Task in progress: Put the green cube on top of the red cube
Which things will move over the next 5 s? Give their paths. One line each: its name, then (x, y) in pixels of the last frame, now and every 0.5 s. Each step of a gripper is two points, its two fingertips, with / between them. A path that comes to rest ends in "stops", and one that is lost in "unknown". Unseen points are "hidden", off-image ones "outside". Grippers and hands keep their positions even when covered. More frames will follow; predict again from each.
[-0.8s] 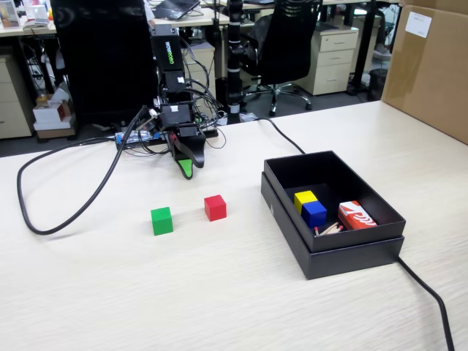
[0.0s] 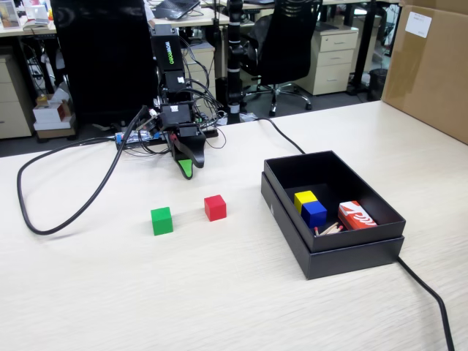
green cube: (162, 221) (162, 221) (162, 221) (162, 221) (162, 221) (162, 221) (162, 221) (162, 221) (162, 221) (159, 218) (176, 176)
black robot gripper: (189, 178)/(200, 167) (189, 178)/(200, 167) (189, 178)/(200, 167) (189, 178)/(200, 167) (189, 178)/(200, 167) (187, 173)/(191, 174) (173, 168)/(173, 170) (160, 203)/(160, 211) (161, 221)/(162, 238) (159, 219)/(162, 233) (176, 178)/(179, 189)

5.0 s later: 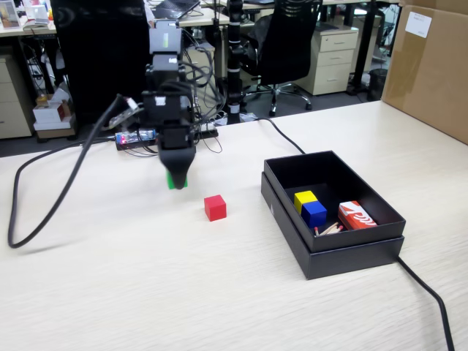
green cube: (176, 176) (216, 166) (213, 179) (212, 188) (213, 192) stops
black robot gripper: (176, 178)/(179, 189) (214, 169)/(221, 178) (212, 182)/(217, 191) (211, 191)/(216, 200) (211, 194)/(217, 203) (212, 195)/(219, 205) (208, 173)/(217, 175) (200, 155)/(210, 146) (196, 170)/(203, 159) (193, 183)/(198, 168) (191, 184)/(195, 164)

